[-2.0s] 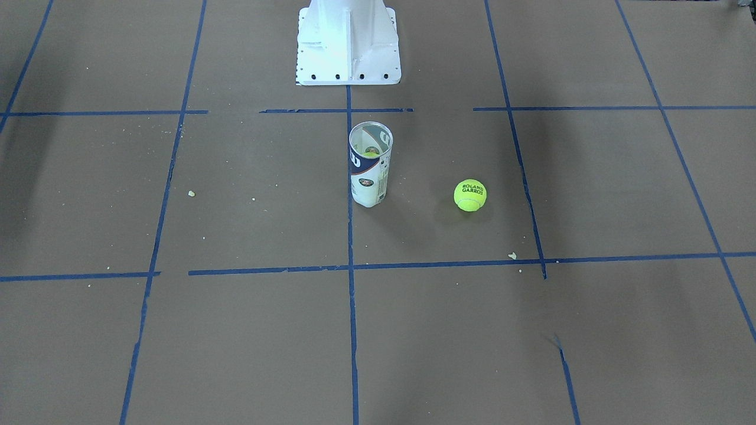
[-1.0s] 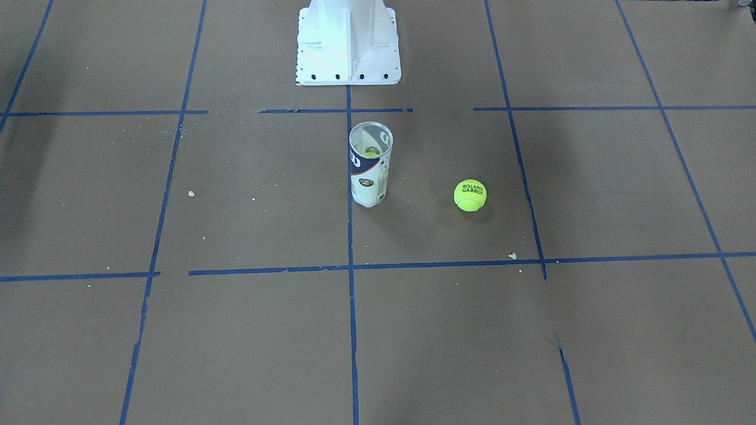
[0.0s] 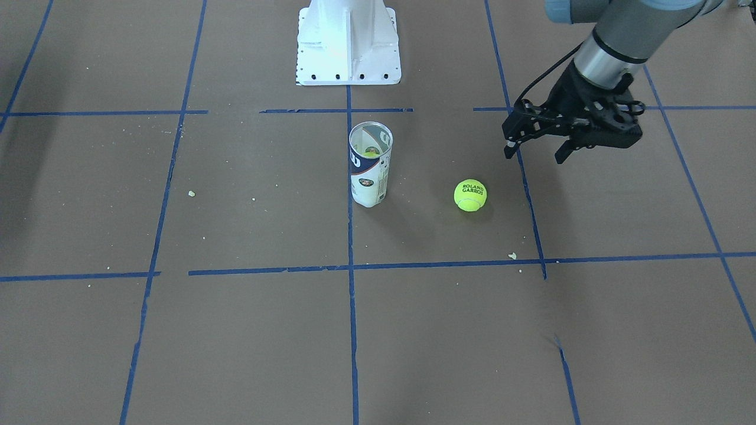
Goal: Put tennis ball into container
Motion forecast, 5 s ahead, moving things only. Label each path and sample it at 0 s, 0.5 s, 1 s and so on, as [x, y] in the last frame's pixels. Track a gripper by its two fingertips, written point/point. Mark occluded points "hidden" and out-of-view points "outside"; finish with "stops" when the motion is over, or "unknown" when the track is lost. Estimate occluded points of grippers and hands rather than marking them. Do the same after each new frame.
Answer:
yellow tennis ball: [470, 195] [470, 195] [470, 195] [470, 195] [469, 195] [468, 194] [467, 193] [468, 186] [477, 153] [454, 136] [403, 131]
robot's left gripper: [558, 163]/[511, 158] [518, 183]/[473, 182] [510, 194]/[467, 193] [497, 197]/[456, 196] [491, 194]/[452, 193] [491, 197]/[452, 196] [489, 198]/[452, 197] [485, 192]/[459, 190] [506, 157]/[474, 158] [472, 124]/[437, 124] [410, 124]/[376, 126]

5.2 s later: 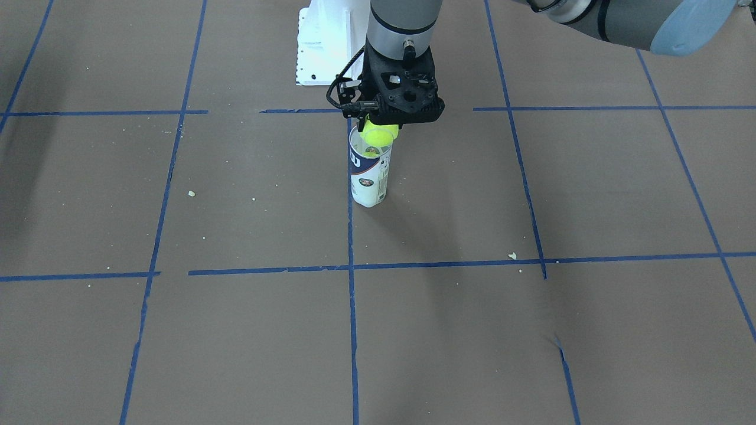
yellow tennis ball: [379, 129] [377, 132] [376, 136] [371, 143] stops
robot's left gripper: [396, 129]/[362, 131] [386, 134]/[354, 136] [392, 135]/[359, 137] [394, 132]/[355, 134] [400, 127]/[349, 128] [427, 116]/[375, 113] [556, 169]/[497, 162] [755, 199]/[689, 190] outside outside outside

